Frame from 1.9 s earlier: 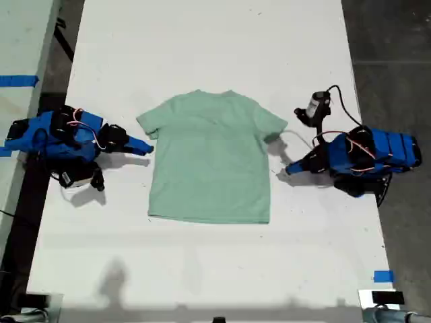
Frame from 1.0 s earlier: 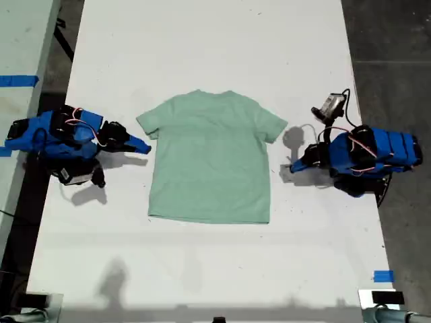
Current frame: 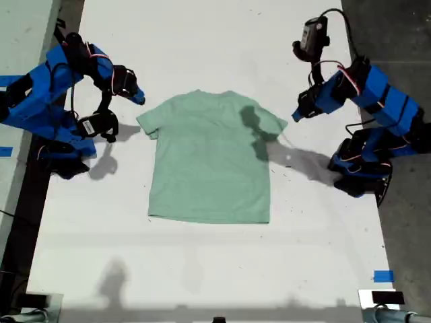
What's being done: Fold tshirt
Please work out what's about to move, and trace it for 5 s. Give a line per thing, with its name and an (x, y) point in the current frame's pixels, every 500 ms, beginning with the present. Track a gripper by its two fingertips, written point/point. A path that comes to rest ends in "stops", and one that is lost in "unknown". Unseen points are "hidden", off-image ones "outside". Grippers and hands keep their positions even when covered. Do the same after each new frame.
green t-shirt: (211, 155) (211, 155) (211, 155) (218, 152) (223, 150) (223, 151) (224, 151) (224, 151) (222, 149) (215, 145) (214, 144)
robot's left gripper: (141, 102)/(141, 102) (136, 96)/(136, 96) (137, 99)/(137, 99) (137, 99)/(137, 99) (138, 101)/(138, 101) (139, 102)/(139, 102) (139, 102)/(143, 103) (148, 102)/(168, 107) (159, 106)/(177, 110) (160, 103)/(161, 103) (184, 87)/(185, 87)
robot's right gripper: (296, 117)/(295, 117) (297, 101)/(285, 107) (288, 110)/(276, 116) (284, 117)/(275, 122) (290, 97)/(289, 97) (233, 120)/(232, 121) (240, 120)/(228, 127) (266, 119)/(254, 126) (273, 122)/(261, 129) (283, 125)/(271, 131) (285, 126)/(273, 131)

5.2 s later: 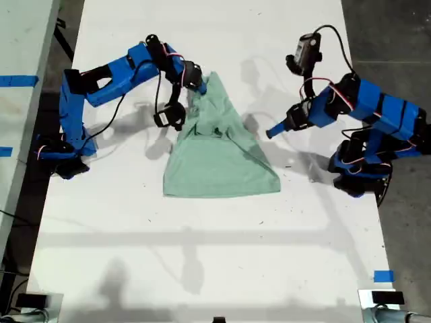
robot's left gripper: (203, 89)/(203, 89) (208, 94)/(220, 95) (172, 118)/(186, 121) (158, 150)/(173, 153) (159, 149)/(174, 152) (159, 149)/(174, 152) (160, 149)/(174, 152) (160, 149)/(174, 152) (159, 149)/(174, 152) (152, 149)/(168, 152) (164, 154)/(178, 157)
robot's right gripper: (284, 127)/(272, 132) (285, 129)/(273, 133) (283, 138)/(273, 144) (288, 149)/(276, 158) (279, 155)/(267, 163) (275, 160)/(268, 164) (277, 156)/(276, 157) (247, 159)/(247, 159) (241, 163)/(230, 171) (264, 146)/(253, 153) (265, 146)/(254, 153)

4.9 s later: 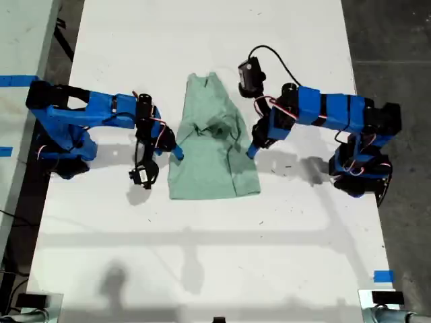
green t-shirt: (212, 143) (203, 144) (195, 145) (191, 145) (198, 141) stops
robot's left gripper: (162, 154)/(176, 157) (167, 153)/(172, 154) (157, 148)/(157, 148) (159, 141)/(159, 141) (189, 148)/(189, 148) (180, 144)/(199, 146) (153, 149)/(158, 150) (152, 155)/(152, 155) (158, 166)/(160, 167) (159, 180)/(170, 186) (167, 182)/(179, 188)
robot's right gripper: (265, 146)/(254, 152) (265, 148)/(255, 155) (265, 148)/(255, 155) (265, 150)/(255, 157) (266, 153)/(256, 159) (267, 152)/(257, 158) (266, 154)/(257, 160) (249, 168)/(239, 174) (235, 176)/(224, 182) (229, 184)/(213, 193) (225, 188)/(208, 195)

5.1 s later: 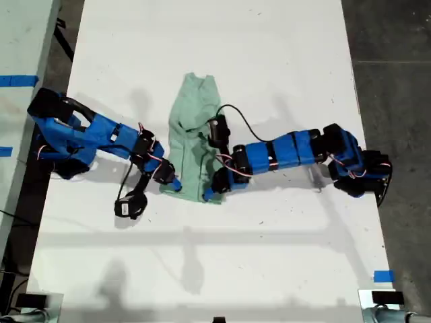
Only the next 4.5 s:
green t-shirt: (198, 141) (198, 141) (200, 154) (199, 154) (202, 138) (204, 131) stops
robot's left gripper: (166, 183)/(176, 188) (170, 185)/(172, 186) (169, 199)/(170, 200) (172, 201)/(173, 202) (183, 118)/(184, 119) (178, 95)/(186, 96) (154, 69)/(168, 66) (152, 109)/(161, 109) (150, 144)/(152, 144) (148, 150)/(148, 150)
robot's right gripper: (226, 189)/(209, 196) (222, 194)/(213, 197) (230, 203)/(229, 203) (227, 197)/(226, 198) (222, 124)/(221, 125) (226, 103)/(215, 106) (280, 82)/(269, 83) (303, 126)/(294, 126) (294, 158)/(294, 158) (291, 161)/(290, 161)

